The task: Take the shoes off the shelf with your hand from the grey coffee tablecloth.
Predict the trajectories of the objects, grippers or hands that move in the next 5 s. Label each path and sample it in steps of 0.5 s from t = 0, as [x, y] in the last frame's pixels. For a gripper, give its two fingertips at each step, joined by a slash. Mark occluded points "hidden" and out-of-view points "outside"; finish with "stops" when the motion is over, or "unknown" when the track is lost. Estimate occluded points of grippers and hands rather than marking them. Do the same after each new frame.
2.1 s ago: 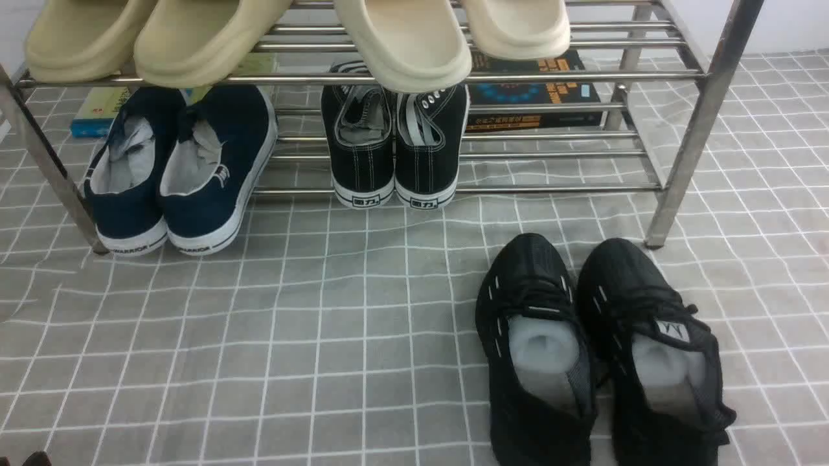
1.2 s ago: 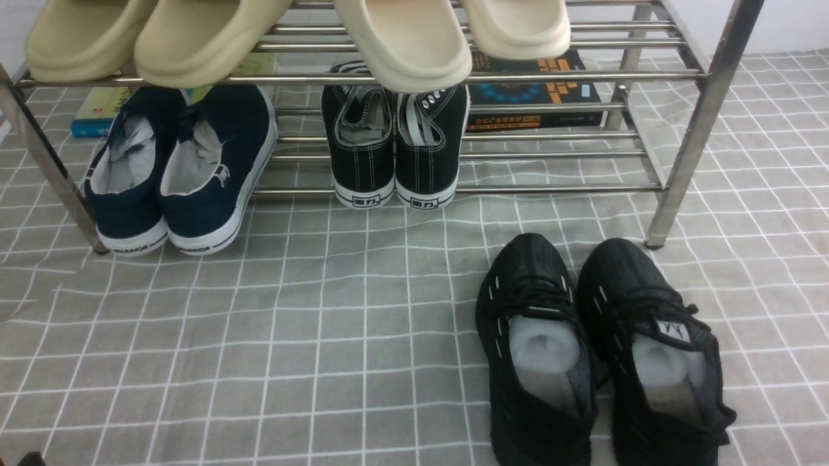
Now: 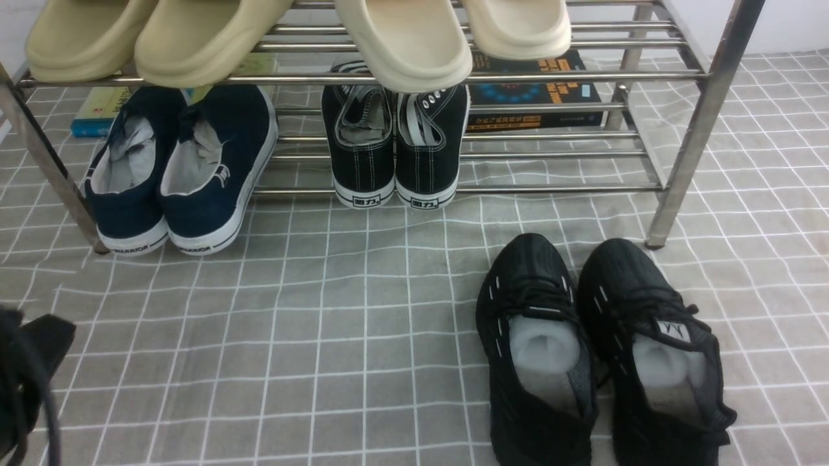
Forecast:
navy slip-on shoe: [133, 170] [133, 170] [135, 172] [138, 174] [116, 188] [83, 226] [59, 312] [64, 374] [70, 371] stops
robot's left gripper: [53, 327]/[53, 326] [74, 222]/[101, 173] [91, 225]/[121, 175] [103, 236]/[129, 194] [119, 247]/[122, 243] outside outside outside outside/[4, 298] [139, 218]/[173, 188] [181, 222]/[197, 208]

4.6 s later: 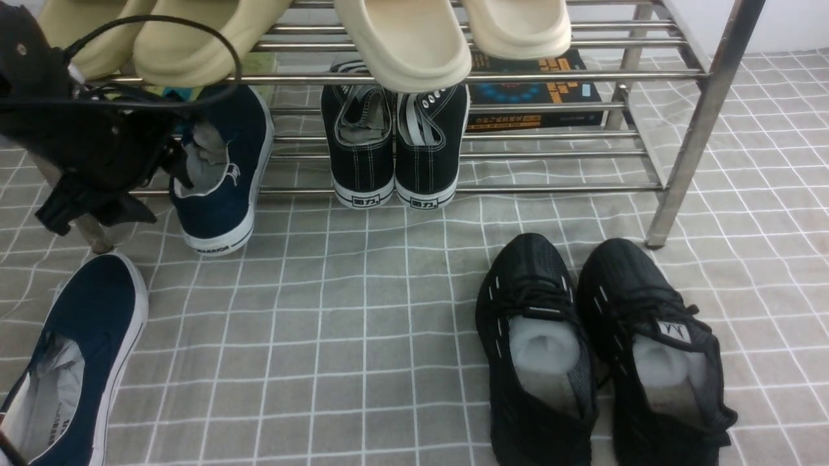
navy slip-on shoe: [222, 167] [215, 171] [163, 256] [132, 321] [148, 328] [163, 337] [172, 351] [176, 360] stops
robot's left gripper: [150, 211]/[183, 182] [182, 224]/[190, 218] [59, 287]/[64, 285] [61, 379]/[66, 376] [92, 390]/[96, 387] [90, 387]/[94, 385] [113, 397]/[118, 394] [92, 409]/[112, 399] [6, 389]/[23, 384] [34, 444]/[35, 444] outside

